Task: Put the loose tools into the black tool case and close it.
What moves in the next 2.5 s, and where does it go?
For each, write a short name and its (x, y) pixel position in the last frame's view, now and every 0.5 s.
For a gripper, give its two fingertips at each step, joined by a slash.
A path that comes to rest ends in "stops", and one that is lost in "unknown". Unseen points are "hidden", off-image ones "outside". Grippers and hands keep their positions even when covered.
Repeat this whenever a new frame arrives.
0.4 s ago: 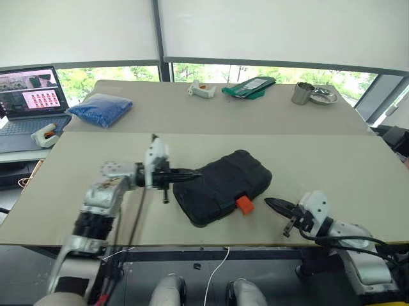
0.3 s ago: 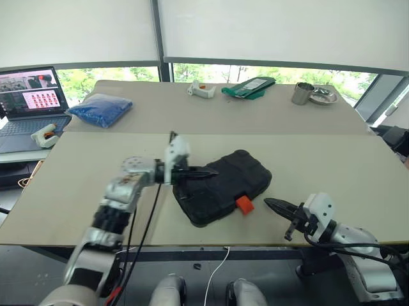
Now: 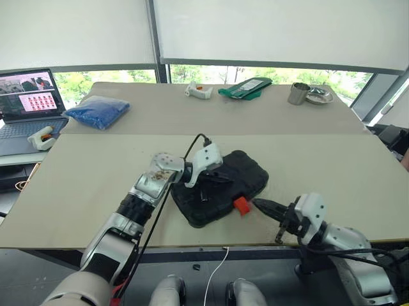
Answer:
orange tool case latch: (242, 205) (239, 205) (236, 204) (234, 202) stops
left gripper: (232, 179)/(233, 182) (230, 180)/(231, 182) (228, 181)/(229, 183) (226, 182)/(227, 185) (221, 185)/(222, 187) (132, 185)/(143, 207)
right gripper: (253, 199)/(252, 201) (242, 204)/(241, 207) (235, 207)/(234, 210) (233, 198)/(232, 201) (251, 184)/(249, 187) (296, 192)/(282, 218)

